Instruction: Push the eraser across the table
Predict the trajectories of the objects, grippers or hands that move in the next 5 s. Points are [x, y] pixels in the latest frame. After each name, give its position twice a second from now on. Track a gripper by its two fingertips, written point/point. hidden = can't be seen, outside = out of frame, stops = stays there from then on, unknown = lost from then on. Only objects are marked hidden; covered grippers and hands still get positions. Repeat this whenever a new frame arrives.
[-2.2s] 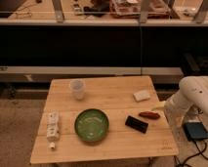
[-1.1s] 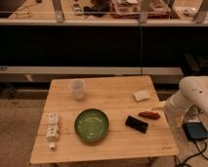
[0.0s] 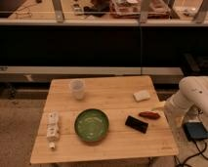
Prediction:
robot's right gripper: [175, 124]/[152, 110] [169, 124]/[157, 117] [157, 132]/[155, 131] [151, 139]/[150, 138] [151, 136]/[149, 136] [153, 133]/[151, 132] [151, 132]/[150, 132] [153, 132]/[151, 131] [155, 131]/[153, 130] [154, 131]/[153, 130] [152, 131]/[151, 130]

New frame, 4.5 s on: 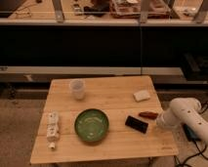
black rectangular eraser: [137, 124] [137, 124] [137, 124] [135, 124] [134, 123] [132, 123] [130, 122] [128, 122] [126, 121] [124, 120] [121, 119]
robot's right gripper: [154, 131]/[153, 130] [152, 131]/[151, 130] [151, 131]/[150, 130] [148, 130]/[147, 129] [146, 129]/[145, 129] [144, 129]/[143, 128] [142, 128]/[141, 128] [140, 127]/[139, 126] [138, 126]/[137, 126] [135, 126]/[134, 126] [132, 126]/[131, 126]

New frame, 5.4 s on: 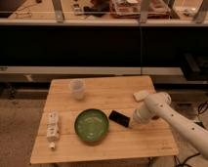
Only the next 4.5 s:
black rectangular eraser: [120, 119] [117, 118] [114, 116] [110, 114] [106, 113] [102, 111] [98, 108] [95, 106] [92, 105] [89, 103]
robot's right gripper: [131, 125]/[130, 124] [128, 123]/[127, 123] [124, 122]/[123, 121] [120, 120]/[119, 120] [117, 118]/[115, 117] [112, 117]/[110, 117] [108, 116]/[107, 115] [105, 114]/[103, 114] [102, 112]/[101, 112] [99, 109]/[98, 109]

